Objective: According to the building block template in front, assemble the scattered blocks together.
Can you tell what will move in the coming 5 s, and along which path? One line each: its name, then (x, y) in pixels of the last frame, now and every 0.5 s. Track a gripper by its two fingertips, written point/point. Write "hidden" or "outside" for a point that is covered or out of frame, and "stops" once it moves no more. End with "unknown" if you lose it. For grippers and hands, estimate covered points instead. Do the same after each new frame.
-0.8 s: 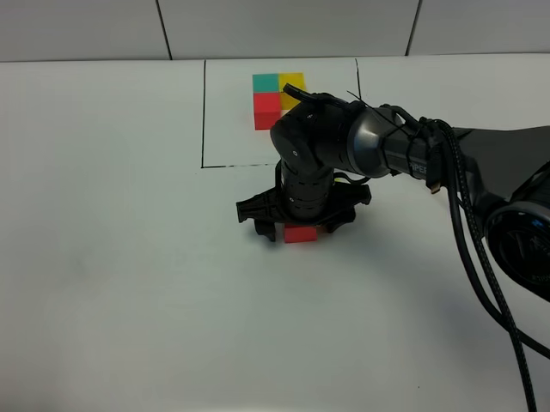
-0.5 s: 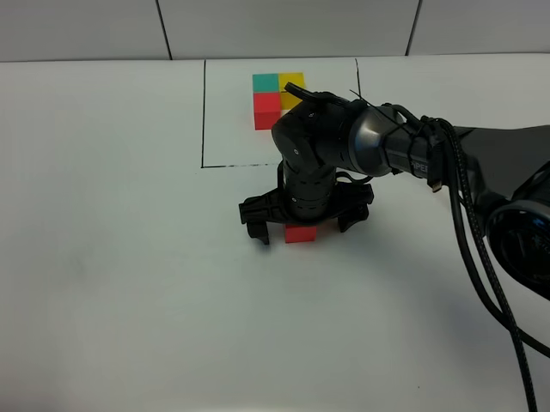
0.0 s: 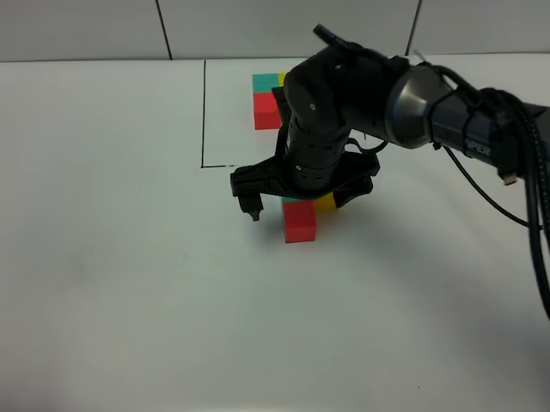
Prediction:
black robot gripper: (255, 221)/(338, 207) (325, 177)/(408, 167) (396, 133)/(478, 127) outside outside outside outside outside outside outside outside

